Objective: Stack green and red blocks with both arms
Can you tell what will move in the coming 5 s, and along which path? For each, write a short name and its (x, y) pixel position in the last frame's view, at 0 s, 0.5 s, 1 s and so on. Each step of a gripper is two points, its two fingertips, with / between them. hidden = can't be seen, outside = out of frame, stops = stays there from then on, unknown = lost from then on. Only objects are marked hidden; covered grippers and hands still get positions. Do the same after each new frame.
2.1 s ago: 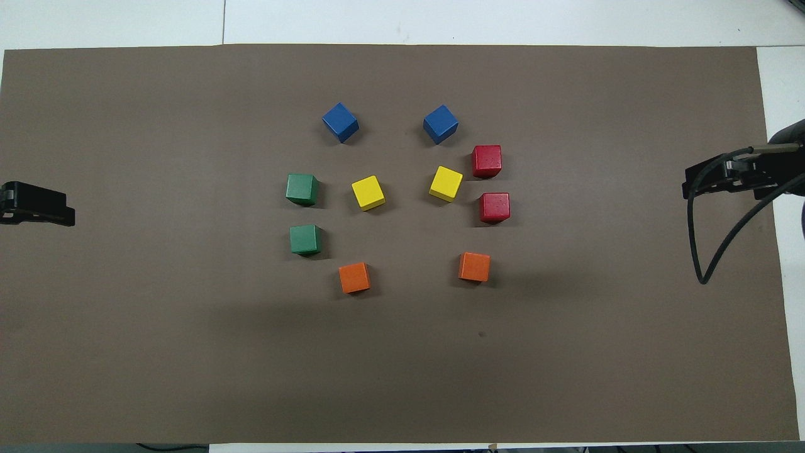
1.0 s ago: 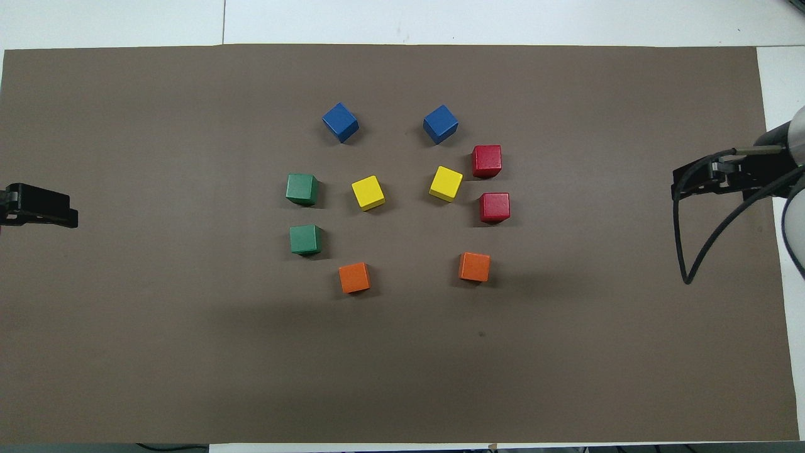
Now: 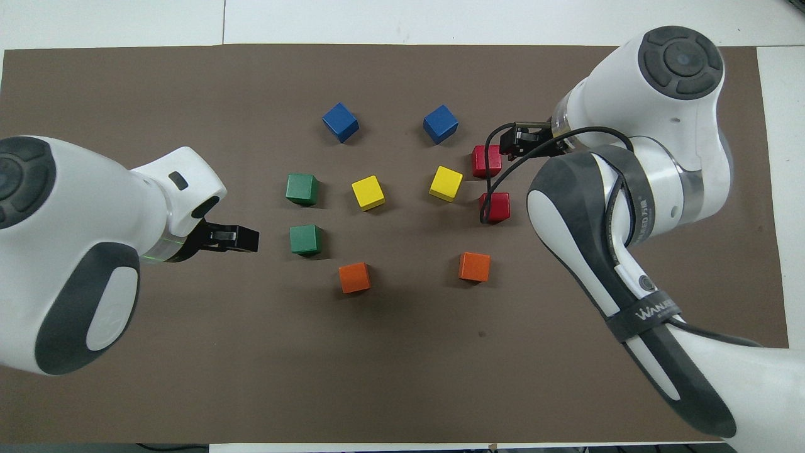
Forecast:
green block: (304, 239) (304, 239) (304, 239) (304, 239) (304, 239) (304, 239) (303, 237) (274, 226) (152, 223) (77, 241) (87, 246)
red block: (494, 208) (494, 208) (494, 208) (494, 208) (494, 208) (494, 208) (494, 208) (496, 206) (541, 190) (617, 174) (621, 191)
robot's left gripper: (244, 242)/(185, 239) (287, 234)/(236, 231) (313, 232)/(265, 233) (322, 229)/(278, 234) (330, 234)/(287, 238) (328, 241)/(289, 244) (321, 242)/(297, 244) (297, 224)/(271, 228) (163, 227)/(134, 229) (75, 249)/(47, 251) (104, 252)/(78, 254)
robot's right gripper: (567, 160)/(514, 154) (543, 175)/(493, 172) (539, 192)/(490, 192) (530, 191)/(483, 195) (521, 194)/(475, 197) (518, 199)/(473, 198) (517, 200)/(474, 199) (510, 203)/(481, 202) (547, 187)/(521, 185) (642, 170)/(616, 170) (633, 185)/(608, 187)

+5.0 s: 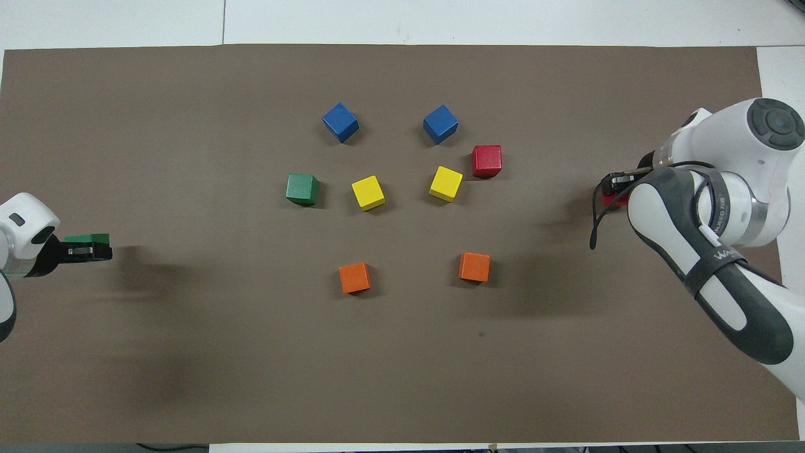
green block: (88, 247) (106, 245) (114, 247) (114, 247) (114, 247) (114, 247) (114, 247) (114, 247) (114, 247) hidden hidden
robot's left gripper: (105, 251)/(78, 254) (121, 247)/(96, 250) (129, 249)/(105, 254) (130, 249)/(105, 254) (126, 232)/(82, 239) (136, 178)/(84, 180) (232, 164)/(183, 164) (301, 173)/(256, 170) (319, 177)/(276, 172) (320, 181)/(278, 177) (318, 186)/(292, 184)
robot's right gripper: (632, 186)/(607, 189) (638, 199)/(613, 201) (638, 202)/(613, 204) (654, 197)/(610, 201) (697, 163)/(644, 167) (606, 134)/(551, 134) (560, 134)/(509, 130) (530, 132)/(482, 130) (521, 134)/(475, 133) (517, 150)/(473, 149) (512, 154)/(469, 153)

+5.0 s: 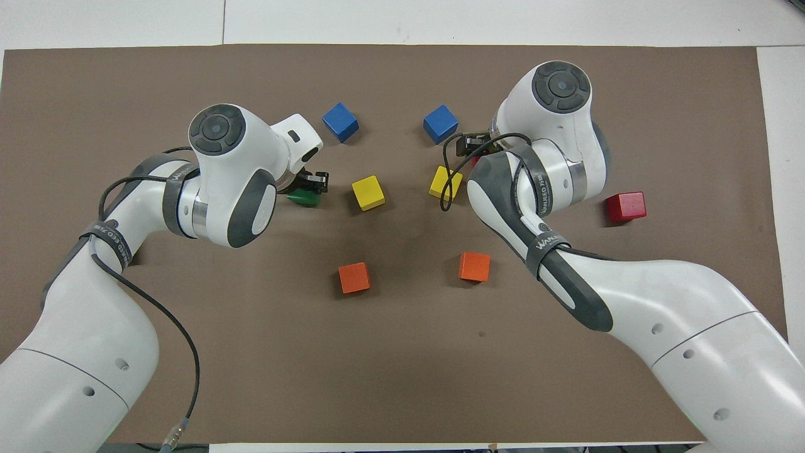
green block: (302, 190) (293, 189) (186, 179) (101, 202) (78, 220) (87, 230) (94, 236) (92, 239) stops
red block: (487, 160) (487, 160) hidden (654, 176) (656, 188) (659, 196) (659, 196) (652, 198) (645, 199) stops
robot's left gripper: (317, 186)/(293, 184) (309, 186)/(284, 184) (204, 174)/(175, 176) (113, 200)/(83, 203) (91, 215)/(62, 220) (106, 224)/(79, 230) (109, 229)/(83, 234) (108, 232)/(81, 236) (108, 236)/(69, 239) (107, 234)/(59, 238) (66, 207)/(10, 209)
robot's right gripper: (512, 155)/(469, 154) (507, 161)/(472, 160) (522, 158)/(496, 157) (638, 161)/(607, 164) (663, 194)/(634, 198) (677, 197)/(649, 201) (668, 198)/(641, 201) (660, 200)/(632, 202) (655, 200)/(628, 202) stops

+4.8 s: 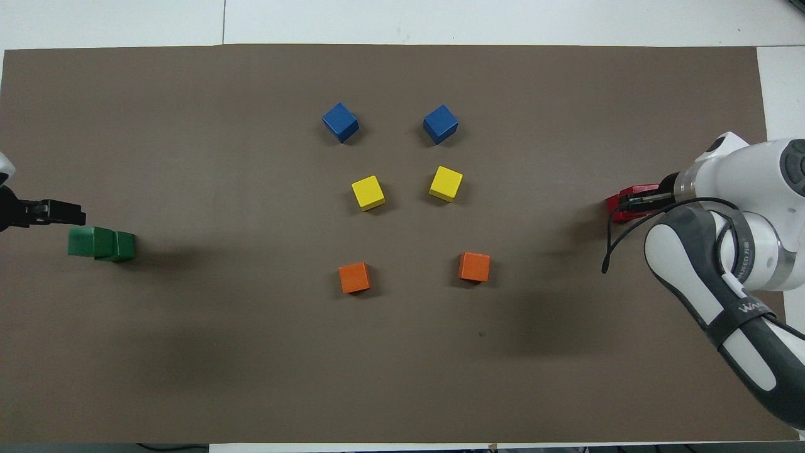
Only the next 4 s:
robot's left gripper: (79, 218)/(26, 221) (59, 198)/outside (54, 197)/outside (32, 207)/outside (66, 195)/outside (67, 194)/outside (68, 195)/(1, 197) (65, 195)/outside (60, 195)/outside
robot's right gripper: (650, 202)/(623, 204) (649, 204)/(623, 206) (649, 205)/(623, 207) (649, 205)/(623, 208) (649, 205)/(622, 207) (661, 204)/(616, 208) (668, 197)/(621, 201) (723, 196)/(665, 202) (762, 215)/(697, 222)

